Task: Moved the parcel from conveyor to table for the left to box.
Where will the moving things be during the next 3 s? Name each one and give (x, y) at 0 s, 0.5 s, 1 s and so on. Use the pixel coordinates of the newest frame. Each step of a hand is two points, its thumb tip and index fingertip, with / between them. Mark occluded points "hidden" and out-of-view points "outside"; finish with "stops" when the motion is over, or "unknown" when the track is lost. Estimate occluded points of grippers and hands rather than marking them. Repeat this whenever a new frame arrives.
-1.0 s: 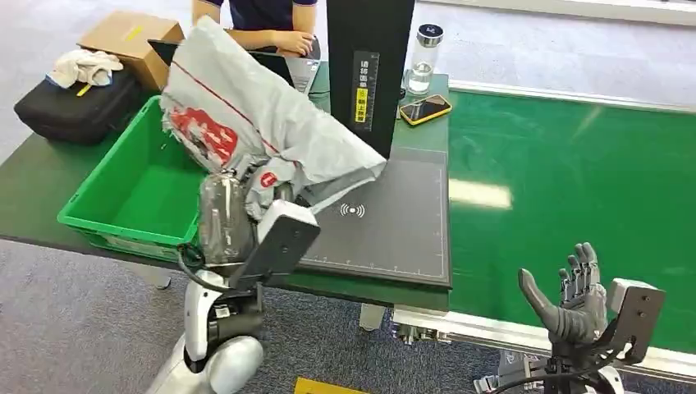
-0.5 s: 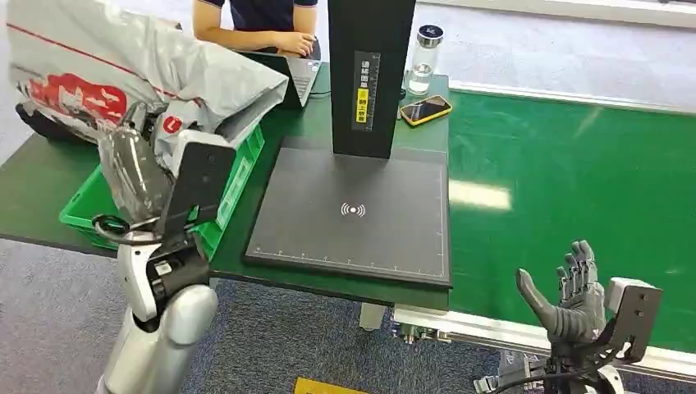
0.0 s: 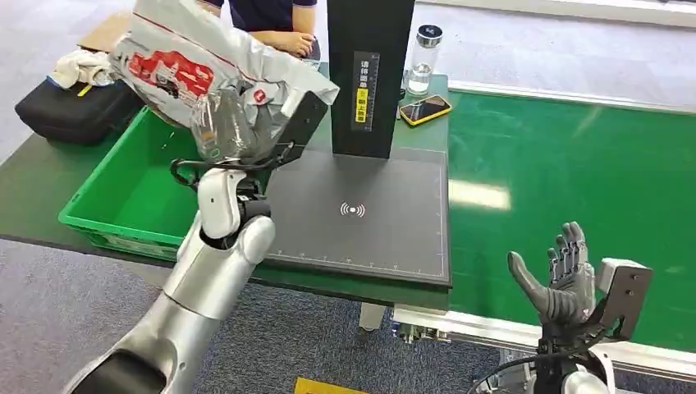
white plastic parcel with red print: (219, 74) (216, 99) (207, 117) (189, 127) (175, 138) (167, 147) (160, 156)
left robot hand: (264, 109)/(233, 85) (263, 128)/(236, 105) (255, 141)/(231, 118) (239, 145)/(215, 122) (225, 151)/(202, 130) (214, 157)/(191, 135) (203, 163)/(180, 140)
right robot hand: (512, 255)/(574, 224) (507, 249)/(567, 219) (502, 244)/(561, 215) (499, 245)/(557, 214) (500, 248)/(558, 216) (504, 255)/(562, 221) (508, 261)/(567, 227)

